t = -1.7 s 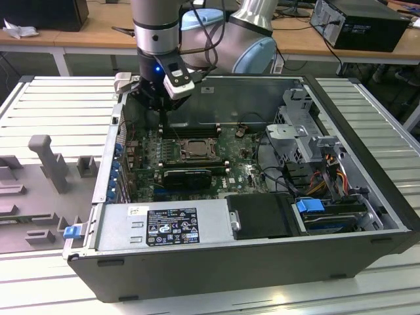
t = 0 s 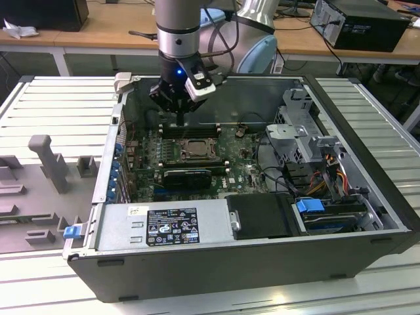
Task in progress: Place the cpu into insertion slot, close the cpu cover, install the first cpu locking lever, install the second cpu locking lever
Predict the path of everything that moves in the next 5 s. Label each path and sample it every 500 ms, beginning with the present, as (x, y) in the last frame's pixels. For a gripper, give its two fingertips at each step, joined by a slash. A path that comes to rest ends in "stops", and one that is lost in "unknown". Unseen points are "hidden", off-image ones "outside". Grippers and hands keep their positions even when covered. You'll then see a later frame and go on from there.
metal cpu locking lever: (184, 129) (188, 131) (193, 133) (194, 134) (195, 134) (195, 135) (196, 137) stops
gripper: (182, 125)/(182, 125) (184, 123)/(184, 123) (185, 126)/(185, 126) (192, 128)/(191, 128) (197, 129)/(197, 129) (201, 131)/(201, 131) (202, 134)/(202, 134) stops

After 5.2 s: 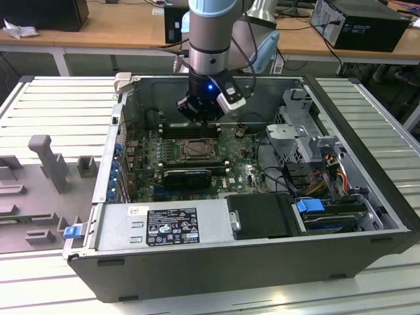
gripper: (203, 132)/(203, 132) (204, 132)/(203, 132) (204, 134)/(204, 134) (204, 135)/(204, 135) (204, 136)/(204, 136) (204, 137)/(204, 137) (205, 136)/(204, 136) (205, 133)/(205, 133) (206, 137)/(205, 137) (207, 144)/(206, 144) (206, 150)/(206, 150)

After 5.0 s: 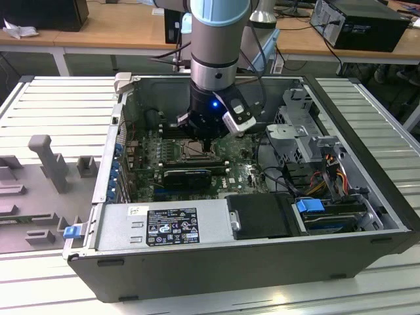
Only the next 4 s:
gripper: (206, 150)/(206, 150) (202, 153)/(202, 153) (192, 155)/(192, 155) (190, 159)/(189, 159) (188, 158)/(188, 158) (185, 158)/(185, 158) (182, 159)/(181, 159) stops

